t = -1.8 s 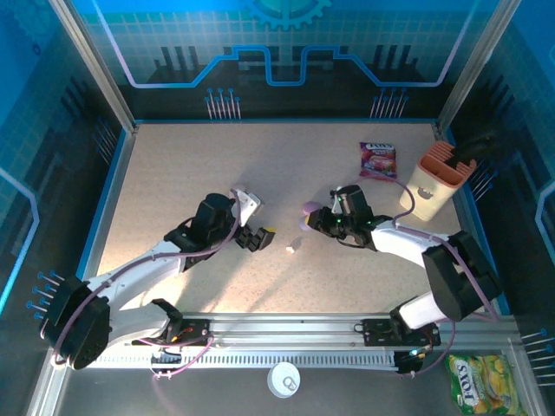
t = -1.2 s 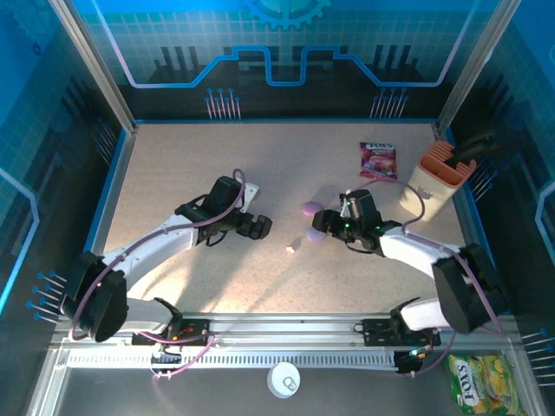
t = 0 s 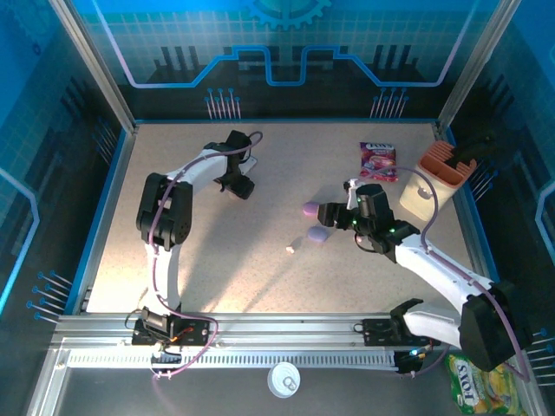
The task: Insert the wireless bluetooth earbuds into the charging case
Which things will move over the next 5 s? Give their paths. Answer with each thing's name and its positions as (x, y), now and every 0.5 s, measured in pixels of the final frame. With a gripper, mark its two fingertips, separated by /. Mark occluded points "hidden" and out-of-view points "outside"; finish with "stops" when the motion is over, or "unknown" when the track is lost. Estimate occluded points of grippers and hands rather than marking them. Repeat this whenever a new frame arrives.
pink earbud charging case: (235, 192) hidden hidden (282, 200) (289, 205) (297, 209) (300, 206) (306, 192) (310, 185) (315, 179) (314, 180)
robot's left gripper: (228, 184)/(243, 194) (228, 190)/(238, 197) (229, 192)/(236, 197) (262, 193)/(269, 201) (288, 204)/(293, 214) (292, 205)/(297, 216) (294, 198)/(302, 214) (282, 185)/(303, 208) (295, 180)/(309, 206) (309, 177)/(318, 204) (313, 176)/(320, 199)
robot's right gripper: (321, 209)/(341, 209) (324, 208)/(343, 208) (322, 206)/(340, 207) (310, 197)/(325, 201) (301, 197)/(312, 202) (298, 203)/(304, 206) (300, 201)/(303, 202) (313, 187)/(314, 188) (323, 175)/(322, 178) stops

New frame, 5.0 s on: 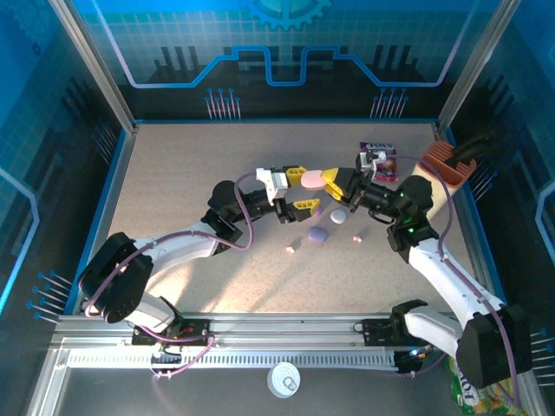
pink earbud charging case: (314, 180) (312, 181) (312, 180) (312, 180) (312, 180) (311, 181) (307, 188) (303, 192) (299, 192) (295, 192) (290, 192)
robot's left gripper: (313, 176)/(320, 199) (313, 176)/(319, 193) (314, 177)/(319, 194) (314, 176)/(319, 194) (315, 175)/(320, 191) (316, 178)/(320, 190) (308, 187)/(311, 198) (306, 192)/(310, 202) (305, 193)/(309, 203) (303, 200)/(307, 210) (291, 197)/(295, 206)
robot's right gripper: (324, 175)/(323, 179) (321, 177)/(320, 180) (322, 175)/(321, 178) (321, 175)/(320, 178) (321, 175)/(320, 178) (323, 172)/(319, 182) (323, 173)/(330, 174) (308, 201)/(321, 183) (309, 193)/(326, 176) (310, 181)/(329, 167) (337, 186)/(355, 184)

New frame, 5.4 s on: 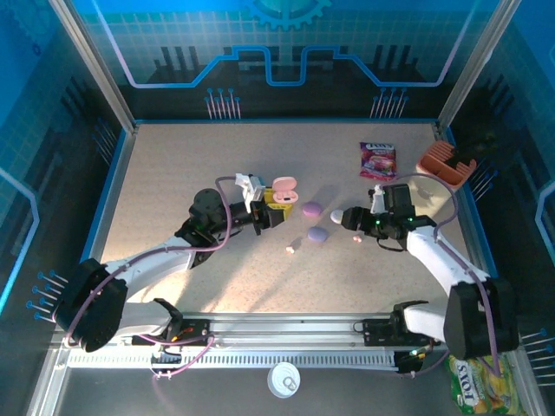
pink earbud A: (357, 238) (357, 238) (357, 238) hidden hidden hidden hidden hidden (350, 237) (345, 239) (340, 239)
robot's right gripper: (344, 220)/(362, 225) (349, 225)/(364, 234) (347, 231)/(362, 240) (347, 230)/(361, 237) (342, 235)/(357, 242) (346, 234)/(359, 240) (346, 230)/(358, 237) (348, 230)/(354, 234) (346, 230)/(355, 235) (337, 237)/(347, 241) (341, 227)/(352, 231)

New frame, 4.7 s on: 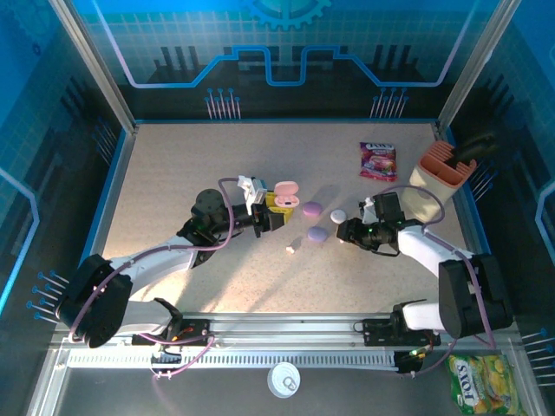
pink earbud charging case: (287, 196) (284, 194) (269, 187) stops
robot's left gripper: (289, 200)/(292, 209) (286, 199)/(290, 208) (266, 188)/(271, 196) stops
robot's right gripper: (338, 234)/(347, 239) (336, 226)/(349, 228) (336, 235)/(349, 233) (334, 237)/(345, 234) (339, 239)/(348, 237) (340, 238)/(345, 236) (336, 238)/(348, 234) (338, 242)/(351, 237) (346, 245)/(358, 241) (342, 238)/(355, 234) (338, 237)/(348, 234)

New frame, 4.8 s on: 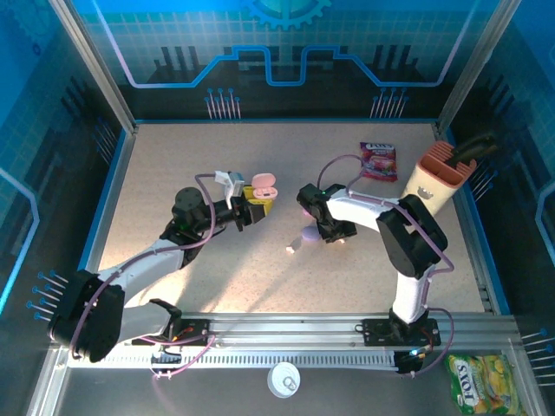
pink earbud charging case: (265, 188) (266, 187) (267, 187) (267, 186) (267, 186) (267, 186) (267, 186) (267, 186) (267, 186) (273, 191) (279, 197)
robot's left gripper: (267, 193)/(272, 201) (270, 192)/(274, 199) (270, 191)/(274, 199) (270, 191)/(274, 199) (270, 191)/(274, 199) (270, 191)/(274, 199) (270, 191)/(274, 199) (270, 191)/(274, 199) (270, 191)/(274, 199) (273, 195)/(277, 203) (284, 201)/(287, 210)
robot's right gripper: (337, 236)/(350, 233) (341, 236)/(348, 234) (340, 238)/(352, 234) (350, 244)/(361, 241) (340, 237)/(351, 233) (342, 237)/(350, 234) (345, 238)/(352, 236) (348, 239)/(353, 237) (343, 233)/(348, 232) (338, 223)/(343, 223) (313, 215)/(318, 214)

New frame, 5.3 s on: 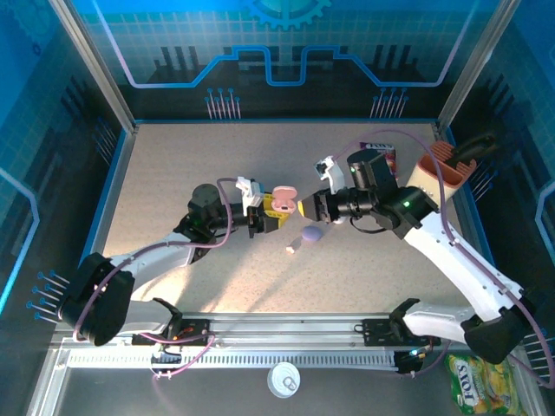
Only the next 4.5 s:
pink earbud charging case: (284, 200) (284, 202) (284, 202) (273, 195) (249, 187) (245, 187) (245, 188) (246, 188) (247, 189) (252, 192)
pink earbud A: (297, 205) (289, 206) (287, 207) (279, 199) (255, 190) (252, 191) (252, 192) (252, 192) (253, 192) (258, 195)
robot's left gripper: (286, 204)/(288, 214) (287, 207)/(288, 217) (286, 207)/(288, 217) (274, 197)/(278, 206) (250, 189)/(256, 197) stops
robot's right gripper: (300, 207)/(305, 205) (292, 207)/(296, 205) (290, 208)/(295, 206) (298, 207)/(311, 202) (288, 232)/(303, 229) (279, 246)/(292, 245) (282, 248)/(290, 247) (283, 251)/(290, 250) (285, 252)/(289, 252) (292, 239)/(296, 239)

